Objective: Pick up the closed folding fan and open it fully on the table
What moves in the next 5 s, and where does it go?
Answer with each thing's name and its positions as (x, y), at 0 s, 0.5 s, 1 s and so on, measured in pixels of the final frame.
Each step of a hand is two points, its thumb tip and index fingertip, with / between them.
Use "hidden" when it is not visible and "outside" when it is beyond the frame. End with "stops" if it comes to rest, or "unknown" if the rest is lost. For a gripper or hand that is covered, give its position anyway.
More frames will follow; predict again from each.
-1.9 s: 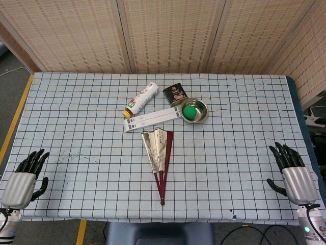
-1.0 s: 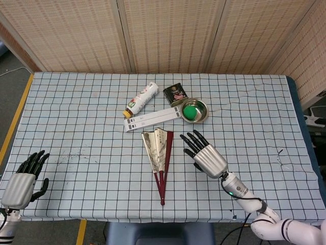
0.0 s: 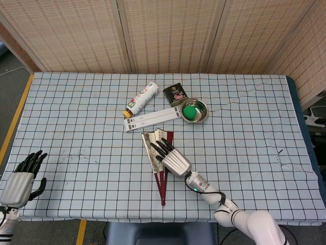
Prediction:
folding paper fan with dark red ribs: (159, 157) (164, 155) (168, 155) (168, 155) (168, 155) (167, 154) (167, 152) (158, 150) (143, 142) (121, 144) (113, 146)
left robot hand: (44, 179)/(47, 154) (44, 179)/(46, 154) (44, 179)/(47, 154) (45, 179)/(47, 154) (45, 179)/(48, 154) (45, 179)/(49, 154) (48, 179)/(51, 154) (60, 178)/(62, 155) (96, 162)/(90, 146) (112, 161)/(106, 144) (115, 156)/(109, 142)
right robot hand: (164, 164)/(156, 157) (169, 163)/(161, 155) (173, 161)/(164, 152) (180, 165)/(168, 151) (178, 162)/(170, 152) (175, 160)/(170, 152) (173, 158)/(168, 150) (166, 155)/(161, 149) (148, 142)/(144, 138) (125, 141)/(122, 137) (119, 143)/(116, 140)

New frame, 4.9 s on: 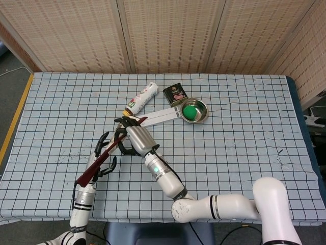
folding paper fan with dark red ribs: (113, 146) (112, 147) (112, 148) (112, 149) (110, 149) (111, 146) (119, 141) (129, 137) (138, 134) (144, 131) (150, 130)
left robot hand: (115, 157)/(109, 142) (113, 154)/(110, 142) (113, 155)/(109, 144) (114, 154)/(110, 142) (113, 152)/(110, 139) (107, 153)/(105, 141) (100, 158)/(104, 144) (100, 160)/(104, 146) (98, 156)/(100, 143) (93, 153)/(94, 137) (91, 153)/(90, 132)
right robot hand: (120, 143)/(116, 139) (118, 144)/(115, 141) (118, 145)/(115, 142) (118, 147)/(114, 143) (119, 146)/(115, 142) (125, 143)/(121, 139) (136, 139)/(132, 136) (152, 133)/(148, 130) (166, 128)/(162, 125) (175, 129)/(170, 125) (183, 131)/(179, 127)

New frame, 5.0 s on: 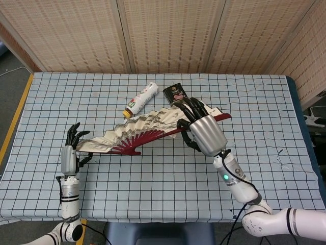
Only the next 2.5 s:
folding paper fan with dark red ribs: (150, 130) (156, 133) (156, 149) (160, 171) (163, 179) (163, 179)
left robot hand: (91, 153)/(90, 132) (90, 155)/(87, 131) (91, 154)/(85, 132) (82, 157)/(76, 136) (62, 173)/(58, 149) (44, 191)/(43, 164)
right robot hand: (183, 131)/(179, 127) (195, 137)/(190, 131) (202, 147)/(193, 134) (212, 159)/(201, 140) (245, 174)/(241, 148) (281, 189)/(286, 154)

